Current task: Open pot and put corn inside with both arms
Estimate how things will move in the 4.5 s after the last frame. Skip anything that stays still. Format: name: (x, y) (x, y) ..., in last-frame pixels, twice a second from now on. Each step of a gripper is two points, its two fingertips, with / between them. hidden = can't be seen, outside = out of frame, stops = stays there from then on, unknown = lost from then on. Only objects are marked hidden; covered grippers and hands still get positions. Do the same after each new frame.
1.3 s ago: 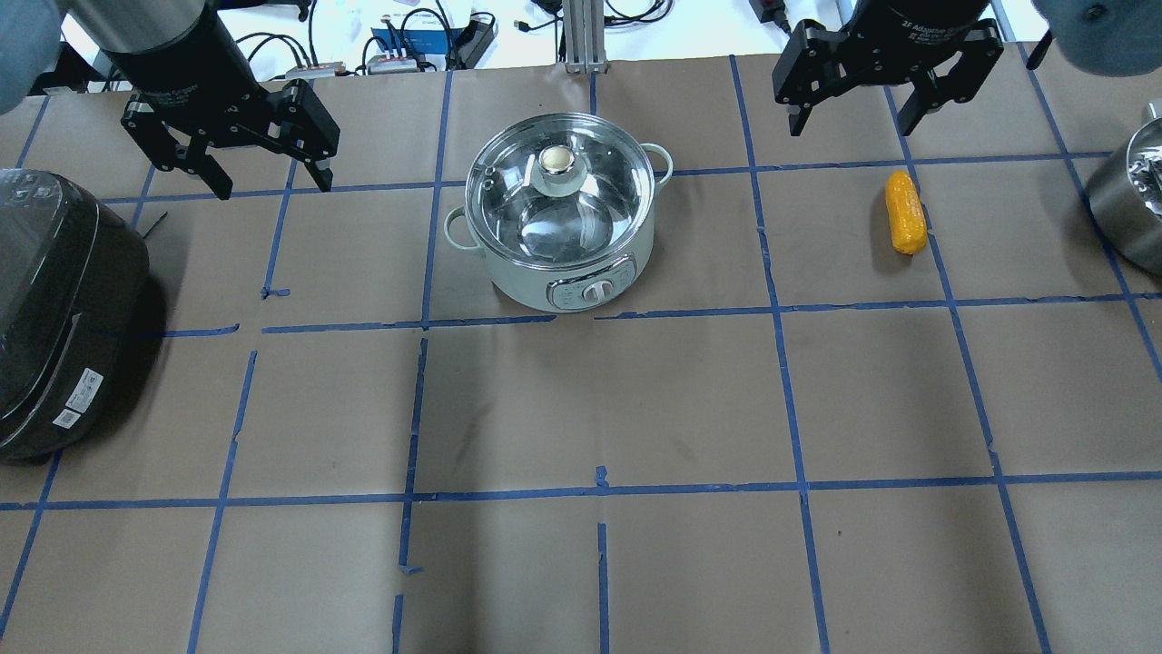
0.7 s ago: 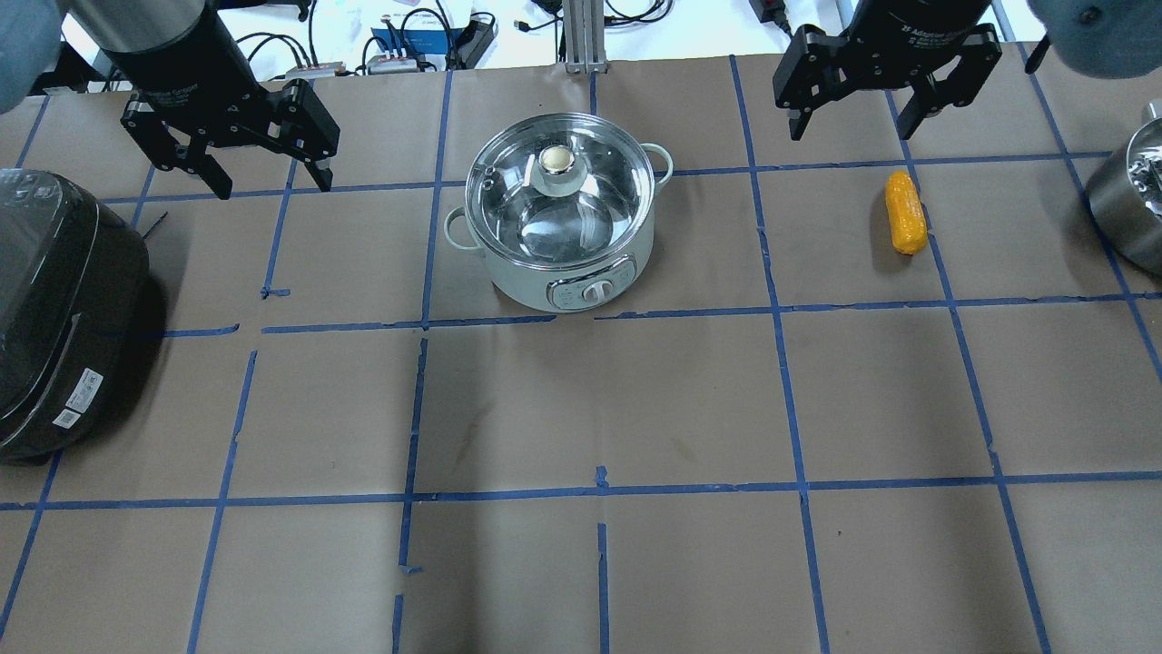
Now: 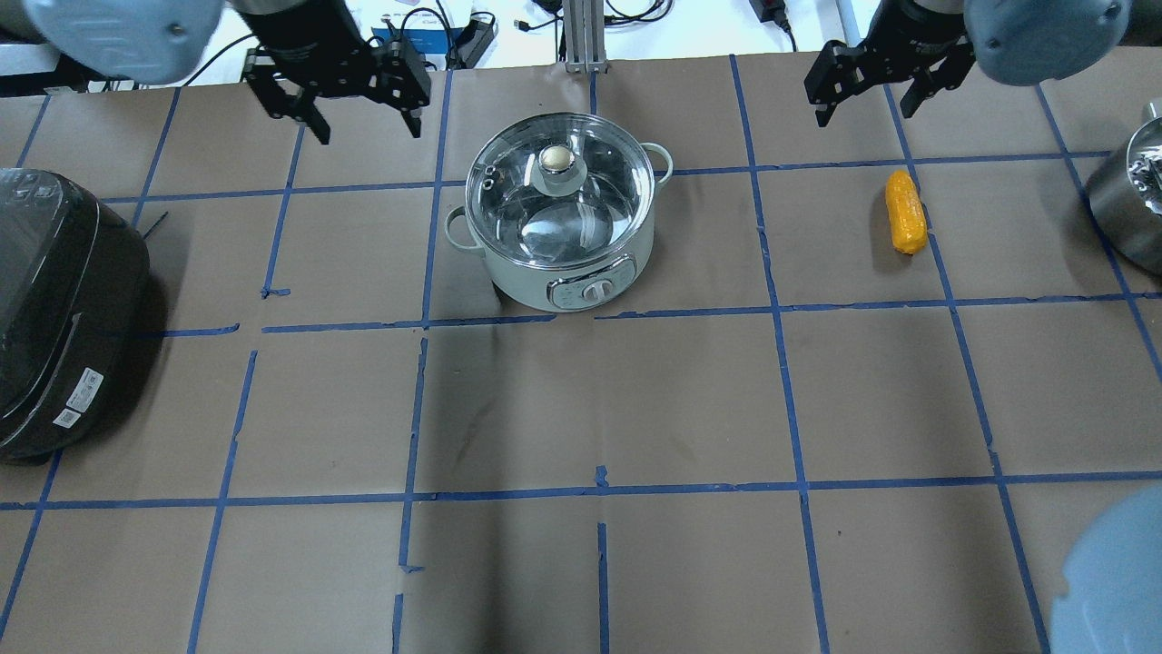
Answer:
glass pot lid: (559, 187) (559, 187) (559, 187) (561, 189) (536, 170) (476, 127) (290, 144) (321, 214) (361, 244) (376, 249)
yellow corn cob: (904, 213) (904, 213) (904, 213) (912, 200) (867, 175) (760, 144) (601, 171) (569, 200) (564, 210) (563, 211)
robot's left gripper: (333, 139)/(416, 133) (466, 124)/(540, 118) (520, 152)/(590, 146) (527, 169)/(595, 165) (542, 164)/(580, 162) (450, 108)/(491, 104) (252, 126)/(291, 122) (278, 210)/(310, 206) (348, 233)/(380, 229) (290, 209)/(355, 207)
robot's right gripper: (825, 121)/(902, 114) (864, 172)/(927, 173) (876, 212)/(926, 215) (888, 221)/(913, 222) (881, 175)/(909, 175) (738, 147)/(768, 145) (579, 173)/(608, 171) (552, 212)/(578, 208) (538, 209)/(599, 202) (586, 162)/(659, 157)

